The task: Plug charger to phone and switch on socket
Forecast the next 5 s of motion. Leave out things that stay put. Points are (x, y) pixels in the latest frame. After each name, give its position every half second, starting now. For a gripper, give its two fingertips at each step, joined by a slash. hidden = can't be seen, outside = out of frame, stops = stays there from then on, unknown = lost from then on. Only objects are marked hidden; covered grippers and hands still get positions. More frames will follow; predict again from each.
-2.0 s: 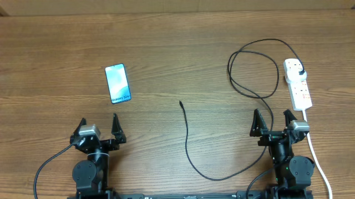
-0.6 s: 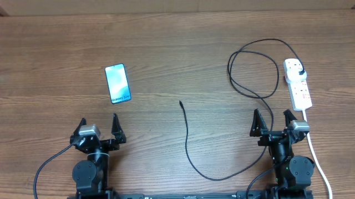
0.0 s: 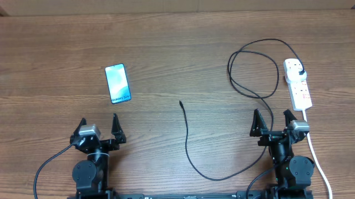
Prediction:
robot's left gripper: (86, 120)/(115, 115) (86, 120)/(115, 115) (86, 120)/(115, 115) (88, 120)/(117, 116) (81, 104)/(112, 99) (91, 82)/(118, 70) (98, 84)/(122, 71) (111, 82)/(135, 73) (106, 81)/(131, 73) (108, 87)/(132, 80) (102, 86)/(125, 78)

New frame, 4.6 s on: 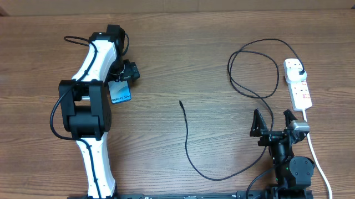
robot's left gripper: (109, 88)/(132, 81) (102, 86)/(125, 77) (103, 86)/(125, 77) (104, 88)/(127, 78) (105, 87)/(127, 78) (106, 88)/(128, 78) (106, 88)/(128, 78) (106, 91)/(128, 81) stops

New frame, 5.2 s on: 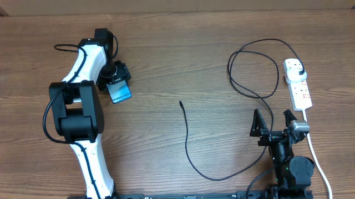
blue-screen Galaxy phone: (116, 83) (116, 83) (123, 70) (151, 59) (155, 57) (155, 57) (155, 57) (155, 58) (155, 58) (151, 64) (147, 69)
robot's left gripper: (109, 90)/(126, 82) (110, 89)/(126, 82) (116, 74)/(132, 65) (149, 68)/(156, 49) (155, 66)/(159, 45) (155, 65)/(159, 44) (155, 65)/(159, 44) (154, 66)/(159, 46) (154, 66)/(159, 46) (146, 74)/(154, 56) (138, 85)/(151, 70)

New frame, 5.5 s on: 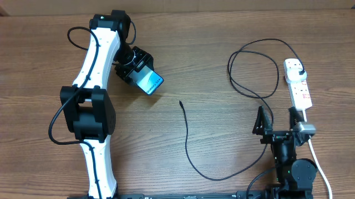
blue-screen Galaxy phone: (143, 75) (150, 76) (158, 76) (166, 77) (178, 80) (187, 85) (189, 85) (192, 86) (193, 86) (194, 81) (195, 74)
robot's left gripper: (139, 85)/(151, 71) (140, 85)/(153, 70) (145, 86)/(157, 71) (164, 85)/(175, 70) (176, 89)/(186, 73) (185, 94)/(197, 78) (188, 94)/(199, 78) (191, 95)/(202, 80) (191, 95)/(203, 79) (190, 98)/(206, 76) (173, 76)/(187, 52)
robot's right gripper: (261, 108)/(290, 108) (243, 77)/(264, 78) (210, 72)/(216, 83) (186, 82)/(197, 97) (187, 80)/(198, 95) (190, 86)/(199, 95) (193, 86)/(199, 92) (195, 86)/(200, 90) (198, 87)/(198, 88) (198, 88)/(198, 88) (201, 74)/(201, 74)

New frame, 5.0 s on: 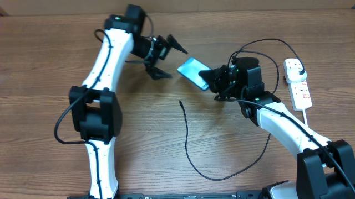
blue-screen Galaxy phone: (195, 74) (193, 56) (196, 56) (195, 59) (195, 57) (196, 56) (180, 56) (161, 57) (146, 55) stops
robot's left gripper: (173, 76)/(187, 52) (172, 59)/(182, 35) (185, 60)/(198, 36) (188, 58)/(198, 38) (193, 53)/(197, 46) (196, 49)/(197, 48) (193, 49)/(193, 49) (154, 49)/(154, 49) (151, 41)/(151, 41) stops
robot's right gripper: (201, 74)/(201, 74) (200, 58)/(200, 58) (201, 58)/(201, 58) (199, 60)/(199, 60) (199, 60)/(199, 60) (201, 57)/(200, 59) (202, 46)/(194, 72) (197, 54)/(198, 78) (191, 62)/(201, 81) (198, 67)/(220, 78) (188, 84)/(214, 86)

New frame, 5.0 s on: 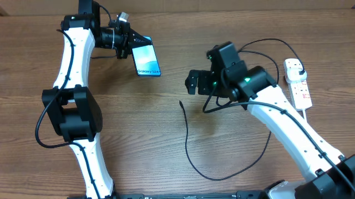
blue-screen Galaxy phone: (145, 57) (145, 57) (145, 57) (144, 57) (144, 57) (144, 56) (142, 54) (142, 54) (139, 49) (136, 43) (134, 39)
black charger cable: (243, 104) (243, 104) (243, 104) (243, 104) (243, 104) (243, 104) (243, 104) (243, 104) (241, 100) (239, 96) (237, 92)
robot's left gripper: (150, 43)/(150, 43) (149, 44)/(149, 44) (149, 44)/(149, 44) (148, 45)/(148, 44) (148, 43)/(148, 43) (148, 42)/(148, 41) (146, 41)/(146, 41) (145, 40)/(145, 40) (145, 40)/(145, 40) (145, 38)/(145, 38) (137, 13)/(137, 12)
robot's right gripper: (188, 84)/(214, 86) (186, 90)/(213, 90) (180, 103)/(206, 102) (180, 104)/(205, 103) (178, 101)/(203, 100) (176, 104)/(200, 103) (174, 110)/(195, 109) (177, 111)/(191, 110) (182, 110)/(185, 110) (179, 106)/(179, 106) (171, 70)/(171, 70)

